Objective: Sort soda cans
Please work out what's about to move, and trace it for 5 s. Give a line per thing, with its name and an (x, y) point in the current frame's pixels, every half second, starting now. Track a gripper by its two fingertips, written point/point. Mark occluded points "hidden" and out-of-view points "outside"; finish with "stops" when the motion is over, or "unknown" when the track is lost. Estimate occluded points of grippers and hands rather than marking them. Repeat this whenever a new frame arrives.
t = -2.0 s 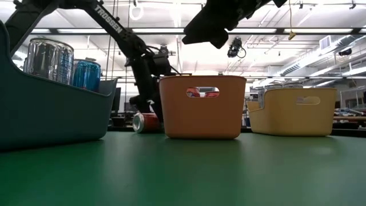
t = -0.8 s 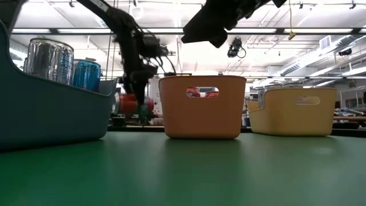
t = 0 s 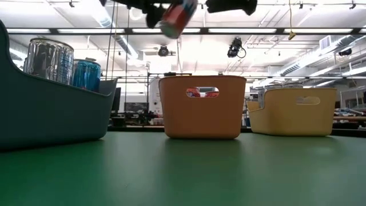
red soda can: (180, 15) (185, 17) (187, 13) (186, 13) (190, 12) (197, 10) (206, 20) (211, 70) (209, 98) (209, 109) hidden
robot's left gripper: (179, 17)/(181, 3) (185, 13)/outside (188, 9)/outside (188, 7)/outside (188, 11)/outside (189, 13)/outside (183, 28)/(182, 13) (178, 24)/(178, 11) (178, 24)/(178, 13) stops
robot's right gripper: (207, 7)/(208, 11) (216, 3)/(217, 8) outside outside/(196, 4) outside/(183, 4) outside/(185, 1) outside/(202, 8) (198, 54)/(210, 61) (196, 79)/(209, 82) (197, 86)/(212, 90) (196, 74)/(210, 78)

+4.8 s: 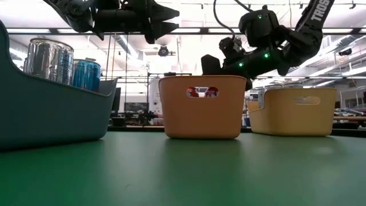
slim blue and silver can: hidden hidden hidden hidden hidden (176, 58) (177, 24) (180, 13) (182, 22) (181, 13) (183, 10)
robot's left gripper: (178, 25)/(178, 13) (175, 33)/(175, 21) (165, 26)/(163, 14) (140, 11)/outside (121, 5)/outside outside outside outside outside outside outside
robot's right gripper: (196, 84)/(211, 87) (189, 55)/(203, 61) (175, 79)/(190, 83) (178, 98)/(192, 100) (175, 95)/(184, 98) (169, 35)/(176, 40) outside outside outside/(184, 7) outside outside

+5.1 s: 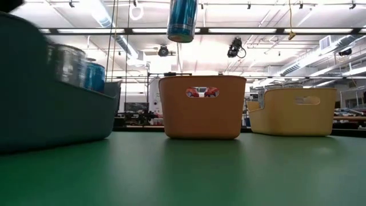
slim blue and silver can: (183, 9) (194, 15) (163, 7) (115, 8) (70, 20) (64, 68) (65, 89) (67, 90) (62, 94) stops
teal plastic basket: (51, 93) (59, 94) stops
robot's left gripper: outside (52, 42)/(52, 42) outside outside outside outside outside outside outside outside outside
robot's right gripper: outside outside outside outside outside (54, 23)/(75, 37) (54, 53)/(75, 63) (57, 56)/(78, 67) (50, 60)/(75, 72) (48, 48)/(74, 61) (80, 19)/(94, 29)

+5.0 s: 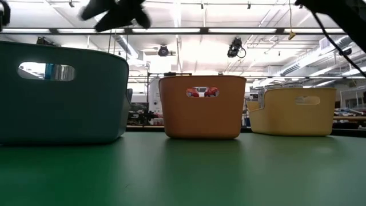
slim blue and silver can: (61, 95) (61, 95) (61, 95) (77, 100) (84, 105) (90, 107) (91, 108) (99, 109) (107, 111) (112, 112) (111, 112)
teal plastic basket: (62, 94) (62, 94) (62, 94) (78, 101) (88, 105) (96, 107) (97, 108) (104, 109) (111, 110) (116, 111) (116, 111)
robot's left gripper: outside outside outside (39, 77)/(39, 77) (57, 74)/(57, 74) (68, 77)/(68, 77) (76, 72)/(76, 72) (92, 92)/(92, 92) (109, 93)/(109, 93) (116, 88)/(116, 88) (116, 89)/(116, 89)
robot's right gripper: (80, 19)/(94, 29) (157, 29)/(157, 29) (158, 46)/(158, 46) (166, 44)/(166, 44) (171, 49)/(171, 49) (175, 57)/(175, 57) (179, 55)/(179, 55) (216, 53)/(216, 53) (243, 84)/(243, 84) (230, 86)/(230, 86) (240, 65)/(240, 65)

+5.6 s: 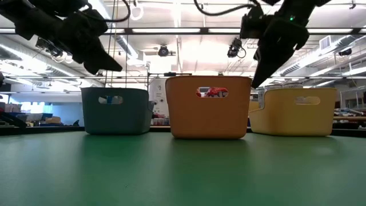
orange plastic basket: (209, 107) (203, 107) (198, 108) (196, 108) (196, 108) (185, 109) (181, 109) stops
robot's left gripper: (120, 69)/(120, 69) (119, 62)/(119, 62) (119, 62)/(119, 62) (121, 59)/(121, 59) (120, 65)/(120, 65) (123, 67)/(123, 67) (124, 67)/(124, 67) (124, 68)/(124, 68) (125, 64)/(125, 64) stops
robot's right gripper: (255, 87)/(255, 87) (237, 94)/(237, 94) (227, 97)/(227, 97) (228, 57)/(228, 57) (243, 93)/(243, 93) (224, 105)/(224, 105) (215, 110)/(215, 110) (216, 81)/(216, 81) (208, 93)/(208, 93) (209, 107)/(209, 107) (218, 87)/(218, 87)

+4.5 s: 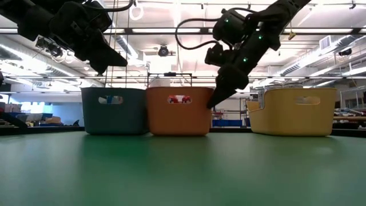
yellow plastic basket: (292, 112) (292, 112) (292, 112) (292, 111) (289, 110) (272, 110) (253, 110) (246, 110) (243, 111) stops
robot's left gripper: (125, 63)/(125, 63) (125, 63)/(125, 63) (125, 63)/(125, 63) (124, 62)/(124, 62) (124, 62)/(124, 62) (124, 62)/(124, 62) (124, 62)/(124, 62) (123, 64)/(123, 64) (123, 61)/(123, 61) (134, 25)/(134, 25) (137, 15)/(137, 15)
robot's right gripper: (209, 107)/(209, 107) (218, 87)/(218, 87) (271, 71)/(273, 72) (274, 94)/(276, 93) (260, 101)/(260, 101) (249, 99)/(249, 99) (228, 91)/(228, 91) (210, 100)/(211, 100) (205, 65)/(207, 66) (218, 59)/(218, 59) (248, 50)/(248, 50)

